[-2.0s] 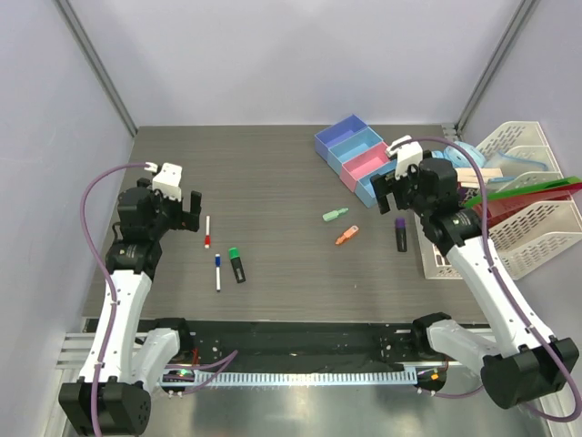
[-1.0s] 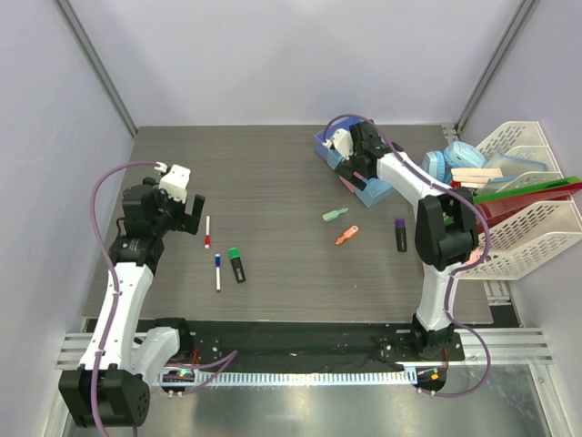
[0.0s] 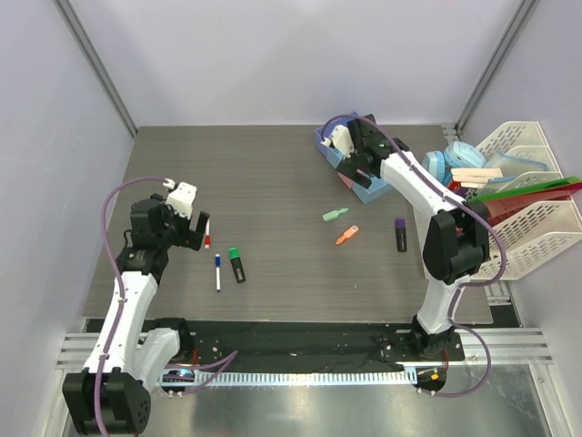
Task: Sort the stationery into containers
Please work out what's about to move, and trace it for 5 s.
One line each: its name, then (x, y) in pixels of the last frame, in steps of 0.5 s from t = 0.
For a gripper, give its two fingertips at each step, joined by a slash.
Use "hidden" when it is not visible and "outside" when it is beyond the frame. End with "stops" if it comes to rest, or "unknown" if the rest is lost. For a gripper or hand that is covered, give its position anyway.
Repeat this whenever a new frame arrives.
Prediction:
four-compartment organizer tray: (357, 159) (352, 159) (345, 160) (335, 159) (326, 158) (326, 158) (322, 158) (304, 156) (288, 153) (290, 153) (292, 154)
robot's left gripper: (170, 216)/(202, 229) (169, 216)/(201, 228) (171, 219)/(202, 232) (171, 221)/(202, 233) (170, 222)/(200, 235) (171, 226)/(201, 239) (171, 226)/(201, 240) (171, 227)/(201, 241) (179, 221)/(208, 235) (199, 175)/(228, 180) (226, 164)/(254, 169)
robot's right gripper: (369, 177)/(386, 151) (362, 190)/(377, 166) (334, 183)/(348, 158) (300, 172)/(315, 148) (289, 158)/(307, 135) (366, 158)/(388, 139) (355, 171)/(376, 151) (310, 176)/(326, 154) (297, 164)/(315, 142) (332, 126)/(356, 111) (323, 144)/(345, 130)

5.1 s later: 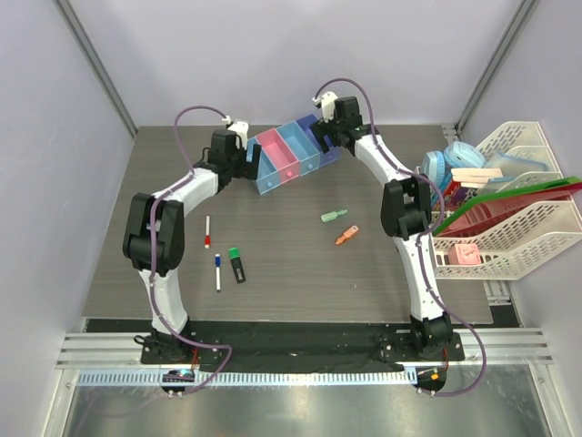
four-compartment organizer tray: (293, 154) (295, 162) (297, 169) stops
robot's left gripper: (226, 163)/(254, 168) (229, 164)/(257, 170) (236, 159)/(262, 168) (235, 154)/(262, 164) (218, 168)/(248, 178) (234, 223)/(263, 233) (236, 233)/(265, 243) (234, 241)/(262, 251) (229, 252)/(257, 261) (231, 258)/(259, 267) (247, 260)/(249, 261)
robot's right gripper: (322, 144)/(344, 129) (326, 160)/(348, 147) (325, 174)/(348, 161) (331, 169)/(356, 155) (356, 185)/(384, 170) (377, 229)/(405, 221) (380, 240)/(407, 236) (390, 237)/(398, 237) stops

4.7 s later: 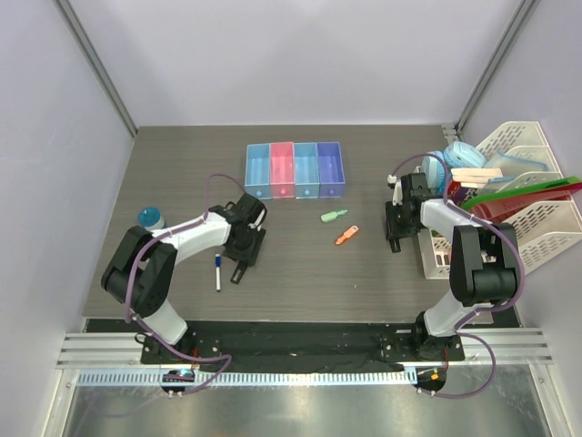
black highlighter with green cap: (242, 268) (246, 266) (276, 209) (288, 182) (299, 160) (310, 157) (320, 153) (326, 155) (328, 171) stops
black highlighter with purple cap: (393, 236) (392, 235) (374, 177) (358, 169) (346, 167) (348, 169) (352, 173) (355, 176) (354, 171) (340, 159) (328, 159)
robot's left gripper: (238, 260)/(252, 264) (249, 259)/(252, 261) (278, 204)/(282, 205) (298, 160)/(302, 162) (301, 154)/(305, 155) (310, 150)/(314, 150) (322, 152)/(325, 151) (328, 146)/(332, 145) (321, 153)/(335, 152) (276, 141)/(294, 145) (244, 199)/(259, 206)
robot's right gripper: (390, 237)/(397, 237) (389, 236)/(396, 236) (371, 179)/(379, 178) (341, 170)/(347, 168) (342, 169)/(349, 167) (343, 170)/(350, 168) (351, 178)/(357, 176) (352, 178)/(359, 176) (352, 177)/(359, 175) (339, 158)/(346, 155) (324, 155)/(330, 153)

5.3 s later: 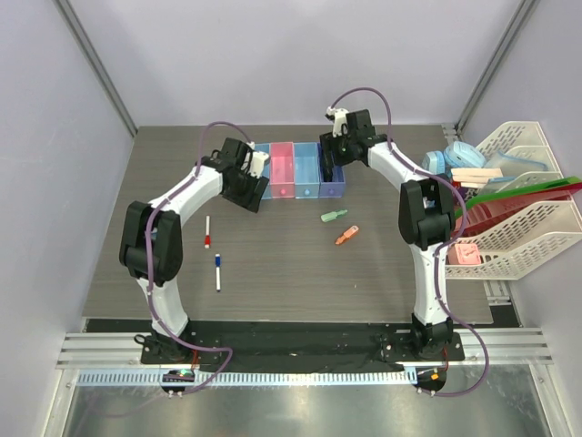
pale green mini highlighter: (334, 215) (334, 215) (334, 215) hidden hidden (333, 216) (314, 192) (296, 133) (291, 146) stops
robot's left gripper: (243, 203)/(258, 210) (274, 209)/(286, 220) (317, 207)/(325, 221) (322, 209)/(329, 224) (332, 209)/(337, 225) (333, 219)/(334, 221) (307, 194)/(309, 196) (298, 133)/(302, 134) (289, 148)/(293, 148) stops
robot's right gripper: (321, 164)/(335, 160) (329, 156)/(348, 150) (374, 175)/(395, 169) (379, 197)/(400, 188) (380, 206)/(399, 195) (382, 215)/(400, 200) (385, 231)/(393, 209) (363, 246)/(361, 223) (354, 240)/(348, 216) (351, 239)/(345, 223) (348, 234)/(346, 228)

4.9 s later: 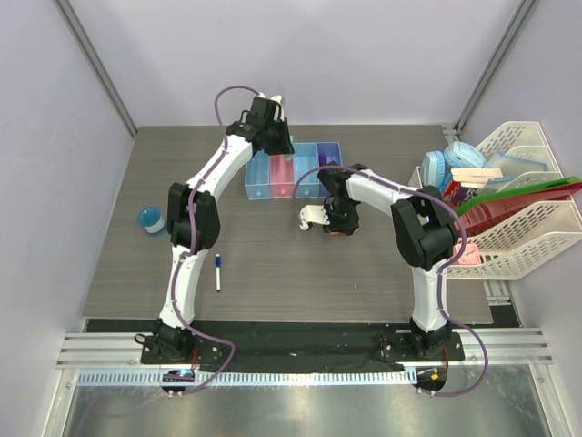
pale green mini highlighter: (290, 148) (292, 148) (303, 161) (308, 172) (308, 174) (308, 174) (308, 174) (308, 174) hidden hidden hidden
orange mini highlighter: (345, 232) (333, 217) (335, 193) (332, 168) (315, 143) (306, 159) (300, 173) (297, 178) (297, 178) hidden (297, 178)
white marker with red cap: hidden hidden hidden hidden (207, 232) (207, 232) (207, 232) (209, 232) (212, 232) (212, 238) (212, 249)
robot's left gripper: (289, 151)/(292, 151) (289, 151)/(292, 150) (302, 164)/(305, 163) (301, 163)/(313, 159) (259, 137)/(272, 138) (225, 219)/(239, 221) (216, 222)/(231, 225) (205, 235)/(220, 237) (210, 242)/(212, 242) (209, 247)/(209, 247) (209, 259)/(210, 259)
robot's right gripper: (348, 233)/(347, 228) (336, 226)/(336, 219) (340, 199)/(343, 193) (337, 174)/(342, 169) (314, 149)/(319, 147) (303, 167)/(308, 166) (297, 173)/(304, 169) (293, 176)/(307, 168) (303, 181)/(315, 164) (309, 202)/(318, 182) (312, 199)/(322, 178)

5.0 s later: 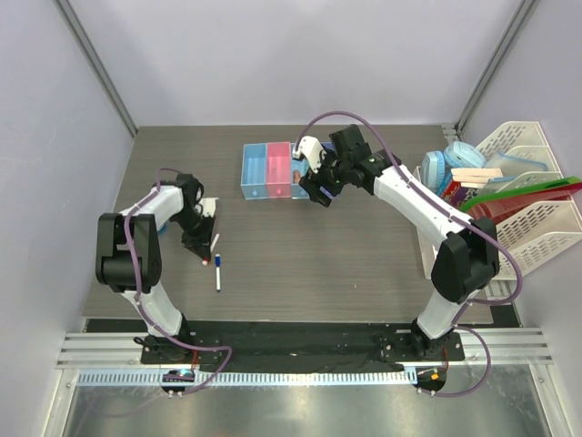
white marker with red cap: (211, 249) (235, 248) (254, 236) (257, 173) (272, 154) (276, 167) stops
white marker with blue cap: (217, 272) (227, 274) (232, 274) (233, 274) (233, 274) (233, 274) (233, 274) (233, 274) (233, 274) (233, 277) (240, 244)
robot's left gripper: (209, 259)/(209, 259) (226, 260)/(227, 260) (252, 258)/(253, 259) (253, 185)/(254, 185) (272, 163)/(272, 163) (272, 169)/(282, 170) (206, 146)/(233, 145) (132, 203)/(167, 201) (128, 217)/(164, 216) (131, 224)/(166, 222) (133, 230)/(168, 228)
robot's right gripper: (312, 199)/(322, 178) (313, 201)/(324, 179) (315, 204)/(326, 183) (309, 226)/(314, 202) (314, 236)/(318, 212) (313, 235)/(319, 210) (291, 249)/(292, 221) (254, 273)/(248, 246) (253, 282)/(245, 256) (242, 278)/(241, 274) (246, 254)/(246, 253)

